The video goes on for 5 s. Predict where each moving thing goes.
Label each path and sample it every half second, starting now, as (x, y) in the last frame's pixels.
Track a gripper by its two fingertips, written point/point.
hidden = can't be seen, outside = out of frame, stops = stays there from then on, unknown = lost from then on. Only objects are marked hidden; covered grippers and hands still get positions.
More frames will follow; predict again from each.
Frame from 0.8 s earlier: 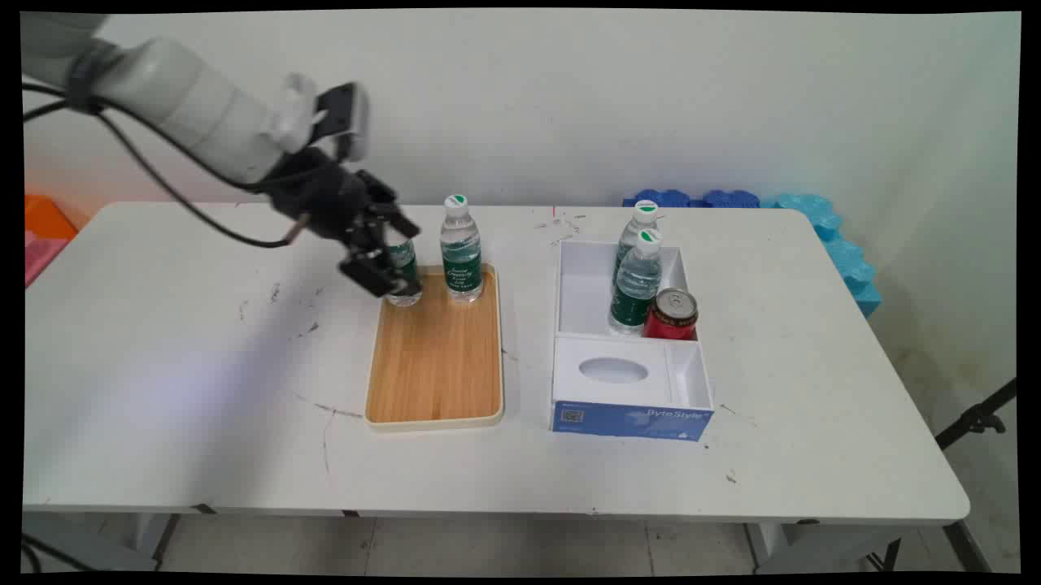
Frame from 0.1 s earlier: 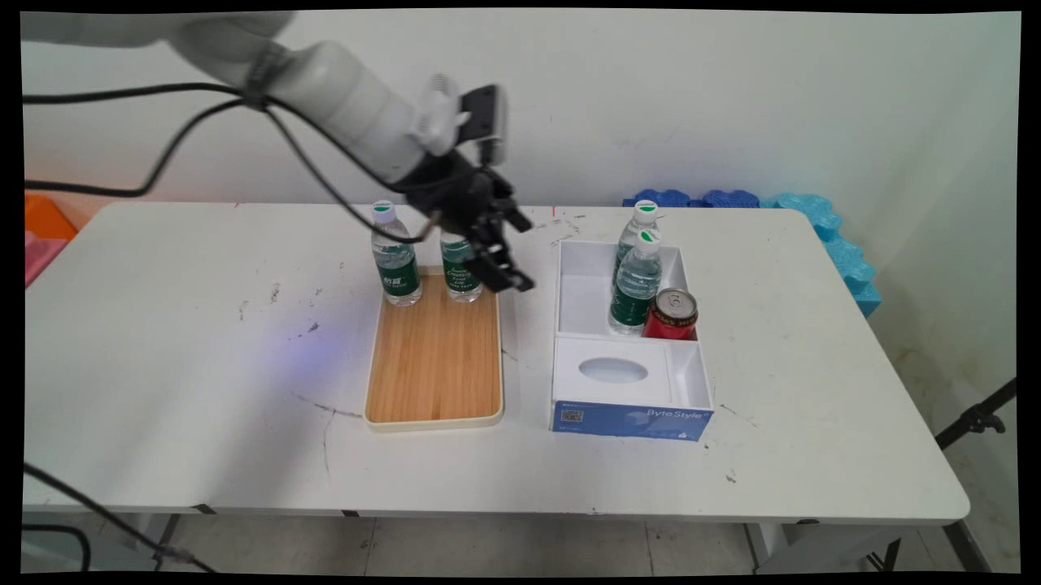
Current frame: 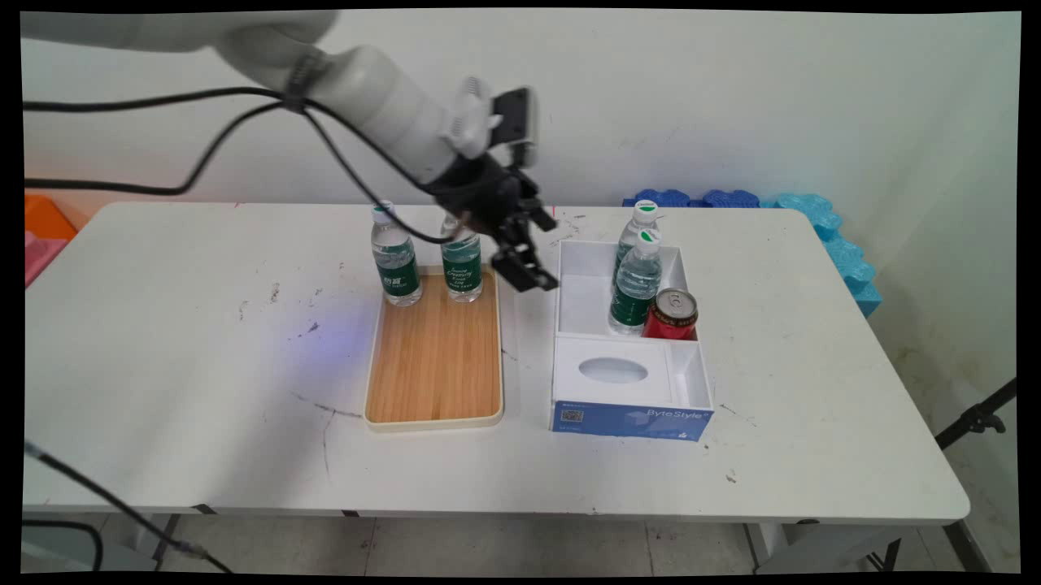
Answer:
clear water bottle with green label: (636, 284) (636, 284) (636, 285) (636, 287) (636, 289) (644, 271) (616, 242) (537, 237) (468, 250) (424, 274) (407, 297)
black robot gripper: (556, 284)/(555, 224) (604, 293)/(601, 233) (646, 301)/(642, 243) (651, 302)/(648, 259) (652, 302)/(651, 270) (663, 281)/(658, 250) (636, 247)/(633, 218) (555, 239)/(554, 211) (480, 251)/(481, 224) (436, 275)/(439, 247) (415, 299)/(418, 270)

